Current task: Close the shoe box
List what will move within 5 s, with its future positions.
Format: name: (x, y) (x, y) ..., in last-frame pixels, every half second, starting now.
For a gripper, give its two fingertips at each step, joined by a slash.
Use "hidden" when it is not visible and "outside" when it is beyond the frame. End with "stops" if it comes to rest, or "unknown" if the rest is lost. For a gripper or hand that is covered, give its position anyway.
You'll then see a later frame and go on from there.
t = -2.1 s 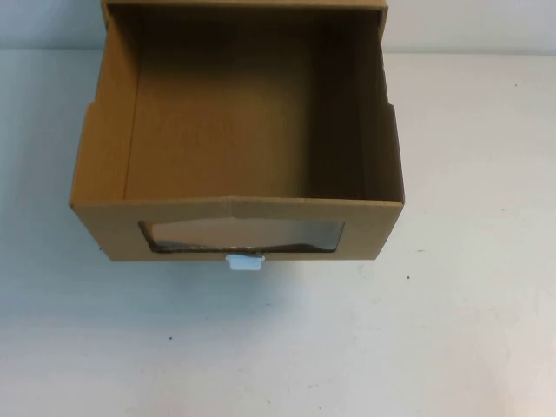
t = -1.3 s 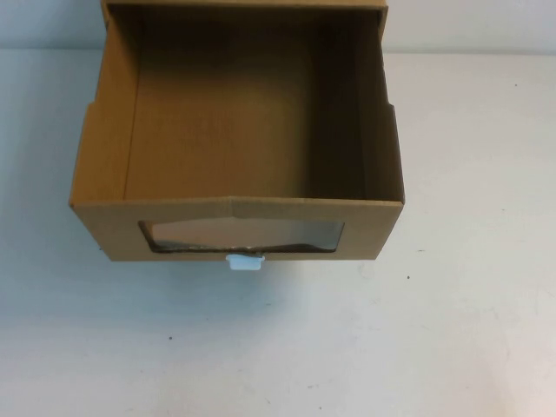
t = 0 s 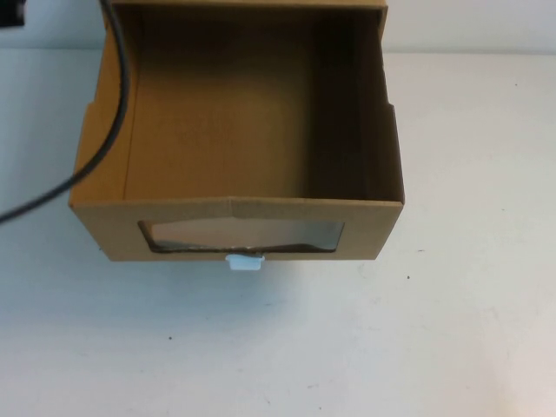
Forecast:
brown cardboard shoe box drawer: (238, 139) (238, 139) (238, 139) (238, 139) (238, 139) (238, 139) (238, 139) (238, 132) (239, 112) (242, 89) (244, 77)
robot's right gripper: outside outside outside outside outside (408, 274)/(408, 274) (239, 246)/(239, 246) (233, 196)/(233, 196) (236, 163)/(236, 163) (261, 90)/(261, 90) (259, 56)/(259, 56)

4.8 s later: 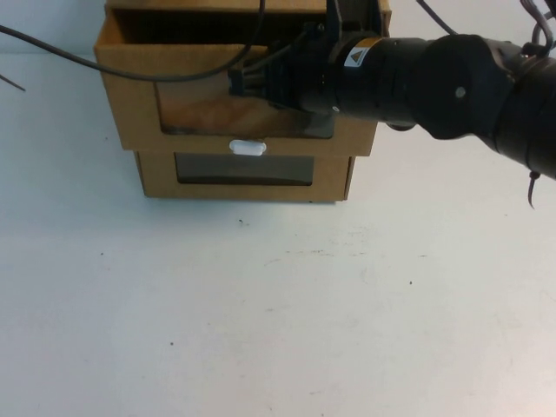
brown cardboard shoe box drawer: (243, 80) (246, 72) (246, 67) (246, 67) (247, 65) (247, 60) stops
robot's left gripper: outside outside outside outside outside outside outside outside outside outside (6, 415)/(6, 415)
robot's right gripper: (256, 70)/(256, 70) (263, 39)/(263, 39) (260, 17)/(260, 17) (255, 43)/(255, 43) (254, 36)/(254, 36) (254, 64)/(254, 64) (354, 29)/(354, 29) outside outside (554, 400)/(554, 400) outside

